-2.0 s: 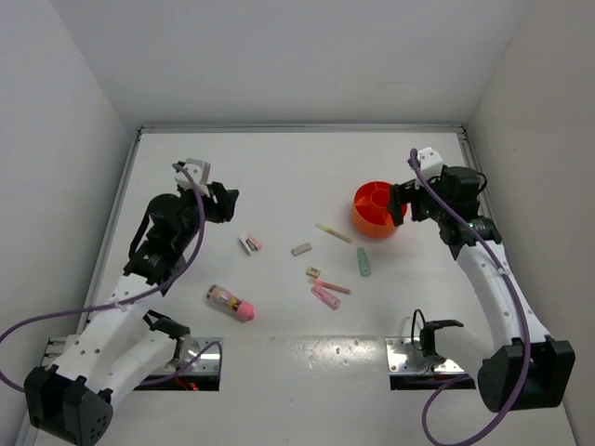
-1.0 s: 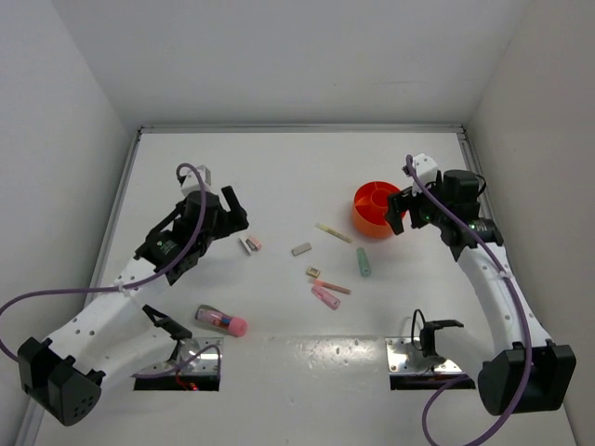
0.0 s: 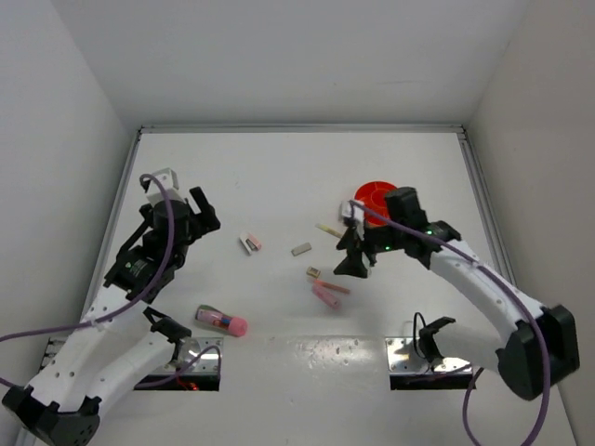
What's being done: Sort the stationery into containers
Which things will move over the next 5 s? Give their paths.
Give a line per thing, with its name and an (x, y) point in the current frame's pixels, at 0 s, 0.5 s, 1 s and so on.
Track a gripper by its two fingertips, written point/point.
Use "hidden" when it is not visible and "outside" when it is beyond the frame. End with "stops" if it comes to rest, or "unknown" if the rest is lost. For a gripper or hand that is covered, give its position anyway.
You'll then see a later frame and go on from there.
clear tube with pink cap: (221, 321) (221, 321) (221, 321) (221, 321) (221, 321) (220, 314) (233, 296) hidden (352, 189) hidden hidden
robot's left gripper: (179, 217)/(210, 207) (156, 220)/(187, 205) (141, 223)/(170, 204) (134, 225)/(161, 205) (125, 229)/(151, 207) (125, 230)/(150, 207) (122, 231)/(147, 208) (123, 231)/(148, 208) (126, 230)/(151, 208) stops
robot's right gripper: (334, 270)/(336, 249) (275, 304)/(275, 280) (252, 320)/(254, 296) (240, 334)/(243, 309) (234, 332)/(239, 307) (234, 320)/(237, 306) (242, 309)/(245, 295) (288, 239)/(291, 225) (355, 202)/(360, 189) (387, 196)/(392, 183) (399, 201)/(403, 188)

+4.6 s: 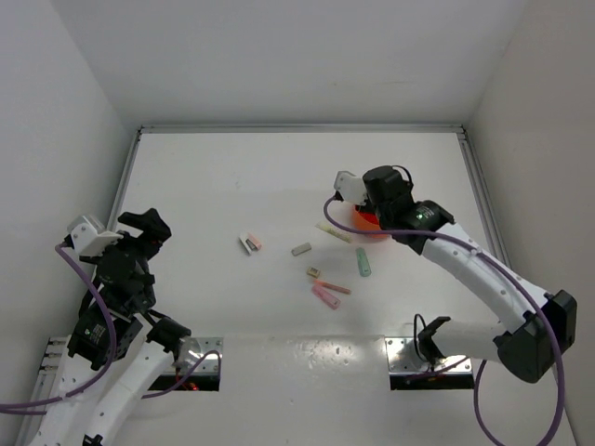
robot's left gripper: (127, 229)/(153, 208) (128, 229)/(153, 208) (129, 228)/(154, 208) (129, 228)/(154, 207) (129, 228)/(154, 207) (129, 228)/(154, 207) (129, 228)/(155, 207) (201, 212)/(212, 209) (243, 223)/(246, 222) (241, 238)/(249, 233) (240, 248)/(247, 244)
robot's right gripper: (393, 195)/(398, 182) (398, 203)/(402, 189) (396, 195)/(398, 182) (396, 194)/(398, 180) (399, 194)/(398, 181) (395, 190)/(393, 177) (398, 197)/(393, 176) (373, 180)/(385, 152) (343, 208)/(344, 207) (344, 203)/(345, 202) (345, 203)/(347, 202)

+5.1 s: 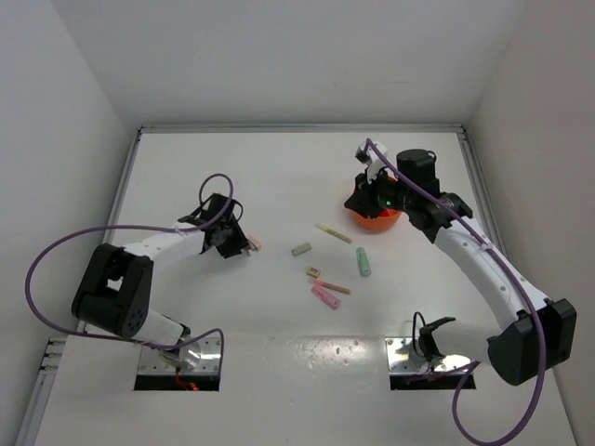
small pink and white stapler: (250, 243) (252, 241) (252, 241) (252, 241) (252, 240) (252, 240) (268, 229) (307, 208) (364, 202) (369, 199) (370, 196)
robot's left gripper: (240, 250)/(247, 245) (244, 245)/(250, 242) (245, 245)/(251, 241) (246, 240)/(252, 236) (245, 243)/(252, 239) (247, 243)/(250, 241) (256, 238)/(257, 237) (307, 211)/(308, 210) (358, 206)/(359, 206) (363, 205)/(364, 204) (365, 202)/(366, 201)
robot's right gripper: (346, 203)/(347, 202) (346, 203)/(347, 202) (346, 203)/(347, 202) (346, 203)/(347, 202) (346, 203)/(347, 202) (346, 203)/(347, 202) (342, 208)/(352, 199) (379, 185)/(379, 185) (389, 182)/(389, 182) stops

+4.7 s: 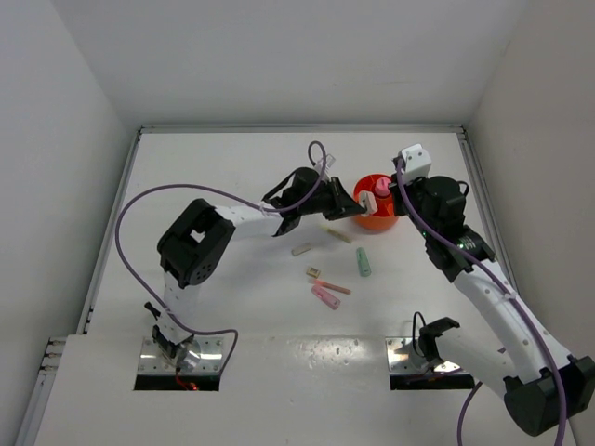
small pink and white stapler: (367, 203) (372, 192) (374, 198) (375, 205) (378, 197) (376, 199) (376, 203) (375, 209) (379, 210) (380, 210) hidden
robot's left gripper: (362, 209)/(363, 209) (367, 198)/(368, 198) (371, 207)/(372, 206) (372, 213)/(373, 212) (378, 200)/(378, 199) (377, 205)/(377, 204) (379, 209)/(379, 208) (377, 216)/(376, 215) (378, 217)/(377, 213) (383, 216)/(382, 211) (366, 207)/(366, 207)

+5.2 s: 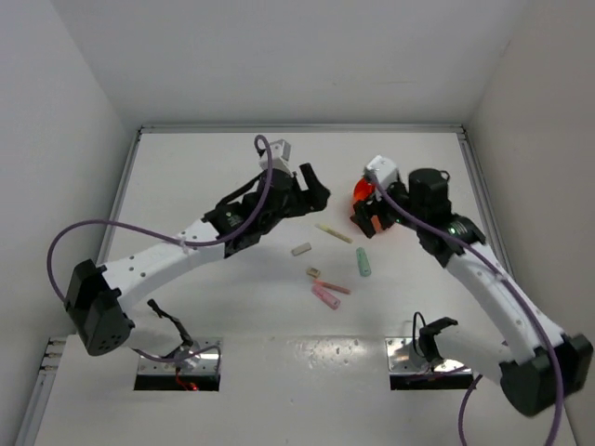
thin yellow highlighter: (334, 232) (334, 232) (334, 232) (334, 231) (334, 224) hidden hidden hidden hidden hidden (367, 188)
robot's left gripper: (299, 195)/(326, 190) (200, 213)/(205, 212) (193, 225)/(221, 218) (196, 222)/(224, 216) (197, 223)/(225, 217) (198, 223)/(226, 217) (199, 223)/(227, 218) (199, 224)/(227, 218) (199, 225)/(227, 219) (216, 222)/(218, 222) (207, 224)/(234, 220)
robot's right gripper: (352, 215)/(371, 195) (315, 222)/(321, 213) (318, 230)/(326, 219) (322, 229)/(322, 229) (323, 200)/(323, 200) (334, 174)/(334, 174) (355, 155)/(355, 155) (358, 164)/(358, 164) (353, 174)/(365, 169) (312, 208)/(317, 189) (319, 274)/(321, 265)

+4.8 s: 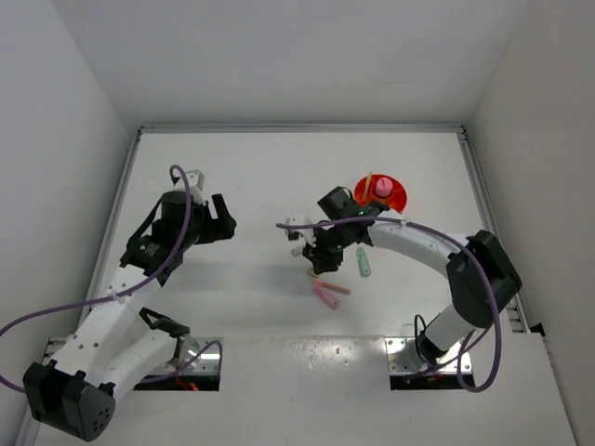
robot's left gripper: (206, 224)/(233, 221) (207, 224)/(234, 221) (207, 225)/(234, 222) (207, 225)/(234, 222) (207, 225)/(234, 222) (207, 225)/(235, 222) (208, 226)/(235, 223) (208, 226)/(235, 224) (208, 226)/(235, 224) (236, 229)/(236, 229) (254, 223)/(254, 223)
robot's right gripper: (316, 271)/(316, 263) (322, 282)/(323, 273) (323, 285)/(325, 278) (321, 282)/(321, 280) (305, 243)/(305, 243) (342, 175)/(342, 175) (362, 158)/(362, 158) (363, 169)/(363, 169) (353, 181)/(366, 177) (341, 171)/(342, 171) (322, 236)/(322, 234)

